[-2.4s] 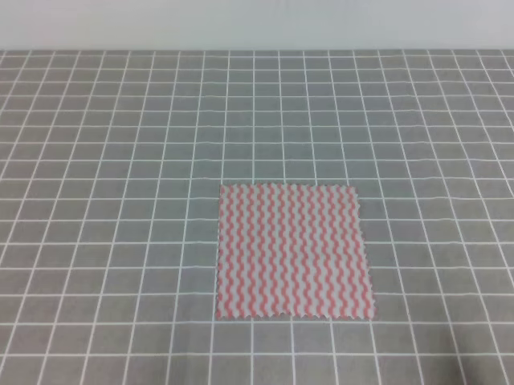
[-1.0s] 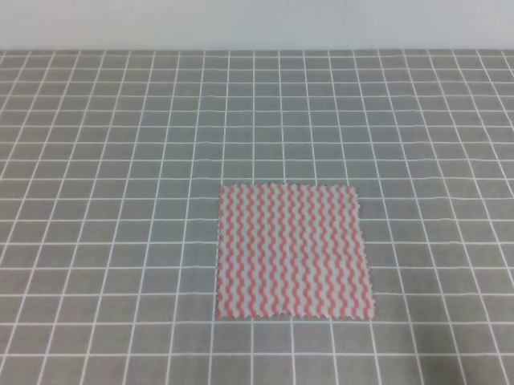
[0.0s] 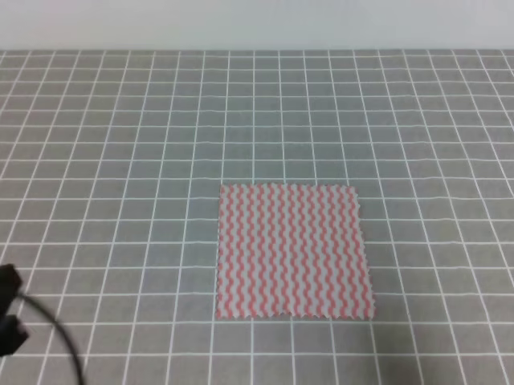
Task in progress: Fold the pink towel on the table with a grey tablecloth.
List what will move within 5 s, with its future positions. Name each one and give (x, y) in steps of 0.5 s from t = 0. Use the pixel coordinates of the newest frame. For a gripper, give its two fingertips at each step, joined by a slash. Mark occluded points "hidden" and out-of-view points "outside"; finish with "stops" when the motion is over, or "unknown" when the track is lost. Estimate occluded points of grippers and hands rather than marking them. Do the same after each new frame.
pink zigzag towel: (292, 251) (292, 251) (292, 251) (292, 251) (292, 251) (292, 251) (292, 251) (292, 251) (289, 248) (287, 244) (284, 238)
left gripper: outside outside (187, 257)/(186, 267) (188, 257)/(186, 268) (190, 258)/(188, 269) (191, 259)/(189, 270) (191, 259)/(189, 270) (191, 259)/(189, 270) (191, 257)/(188, 267) (190, 256)/(187, 264) (205, 267)/(204, 274)
right gripper: outside outside (365, 283)/(365, 297) (361, 282)/(362, 299) (356, 281)/(357, 302) (350, 280)/(353, 306) (345, 276)/(348, 302) (346, 277)/(350, 302) (341, 263)/(347, 284) (335, 249)/(343, 266) (324, 229)/(333, 243)

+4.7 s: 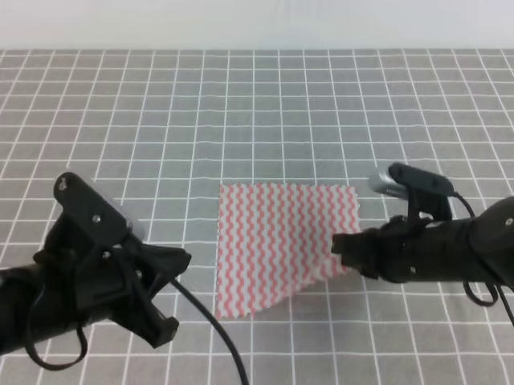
pink zigzag towel: (286, 243) (283, 235) (283, 233) (283, 232) (283, 232) (283, 231) (284, 227) (289, 219) stops
left gripper: (190, 255)/(187, 262) (215, 274)/(216, 281) (228, 278)/(239, 307) (230, 280)/(242, 320) (226, 278)/(236, 317) (226, 281)/(231, 301) (234, 265)/(236, 271) (236, 212)/(238, 217) (234, 213)/(234, 218) (234, 212)/(235, 217) (231, 206)/(232, 211)
right gripper: (333, 243)/(341, 258) (319, 219)/(328, 233) (314, 213)/(324, 227) (313, 213)/(324, 226) (313, 213)/(324, 226) (313, 213)/(324, 226) (319, 208)/(329, 221) (331, 198)/(341, 212) (332, 193)/(342, 207) (329, 191)/(339, 206) (327, 186)/(337, 202)

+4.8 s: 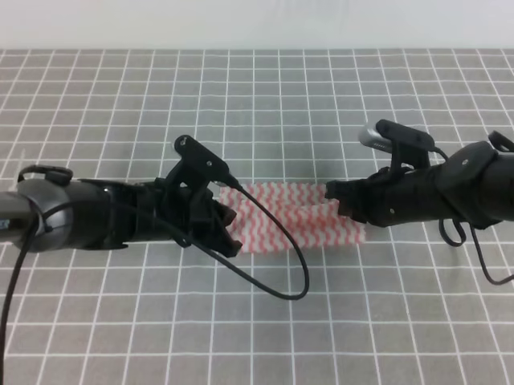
left gripper: (234, 211)/(235, 216) (226, 199)/(227, 204) (230, 199)/(230, 204) (228, 201)/(229, 206) (234, 164)/(234, 169) (252, 181)/(252, 187) (261, 197)/(261, 203) (274, 198)/(273, 203) (292, 205)/(290, 210) (296, 211)/(294, 217) (297, 203)/(295, 209)
right gripper: (327, 190)/(337, 205) (328, 180)/(337, 197) (323, 179)/(333, 197) (323, 179)/(333, 197) (323, 179)/(333, 197) (323, 179)/(333, 197) (323, 179)/(333, 197) (323, 179)/(333, 197) (323, 177)/(333, 197) (324, 174)/(333, 196) (328, 154)/(336, 173)

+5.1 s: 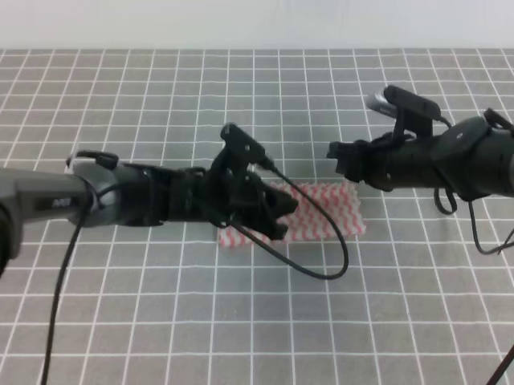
left gripper: (297, 201)/(296, 207) (266, 151)/(264, 157) (268, 157)/(267, 163) (263, 157)/(261, 163) (261, 155)/(260, 162) (262, 153)/(261, 159) (258, 155)/(256, 161) (247, 161)/(245, 168) (254, 173)/(252, 180) stops
right gripper: (328, 150)/(337, 168) (311, 148)/(312, 172) (313, 157)/(324, 176) (301, 154)/(308, 175) (305, 153)/(312, 176) (320, 153)/(329, 177) (331, 155)/(341, 183) (337, 160)/(344, 197) (338, 185)/(349, 224) (339, 199)/(351, 242) (333, 178)/(340, 221)

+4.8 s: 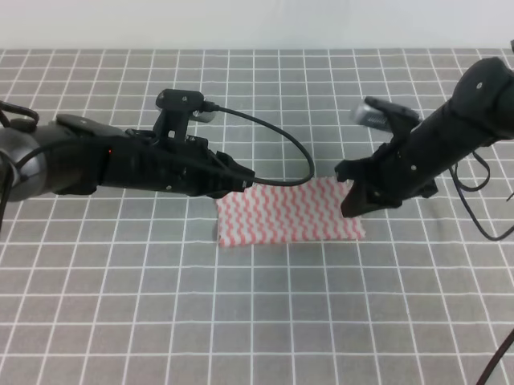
left gripper: (255, 172)/(253, 180) (255, 172)/(253, 180) (254, 172)/(252, 180) (245, 188)/(243, 197) (235, 205)/(234, 214) stops
right gripper: (337, 171)/(343, 214) (328, 188)/(335, 231) (330, 192)/(337, 236) (333, 173)/(341, 214) (337, 155)/(345, 192) (338, 162)/(344, 200) (339, 168)/(343, 207) (338, 170)/(342, 208) (335, 164)/(341, 204) (332, 159)/(341, 199) (324, 151)/(332, 194)

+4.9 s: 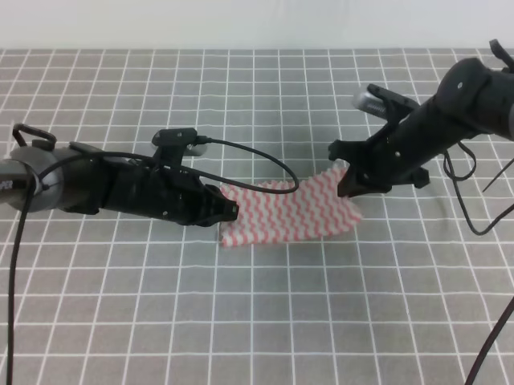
pink zigzag towel: (289, 209) (280, 210) (270, 211) (264, 212) (261, 212) (258, 212) stops
left gripper: (239, 205)/(237, 215) (235, 199)/(234, 208) (232, 194)/(230, 202) (232, 195)/(230, 203) (235, 202)/(233, 211) (236, 208)/(234, 217) (228, 202)/(226, 211) (220, 197)/(218, 205) (213, 192)/(211, 201) (219, 187)/(217, 196) (242, 187)/(240, 196)
right gripper: (330, 152)/(339, 194) (306, 151)/(312, 192) (282, 150)/(285, 191) (264, 150)/(266, 190) (251, 149)/(254, 189) (240, 150)/(243, 189) (236, 155)/(240, 192) (233, 159)/(238, 196) (230, 164)/(235, 199) (239, 161)/(241, 197) (266, 160)/(267, 201)

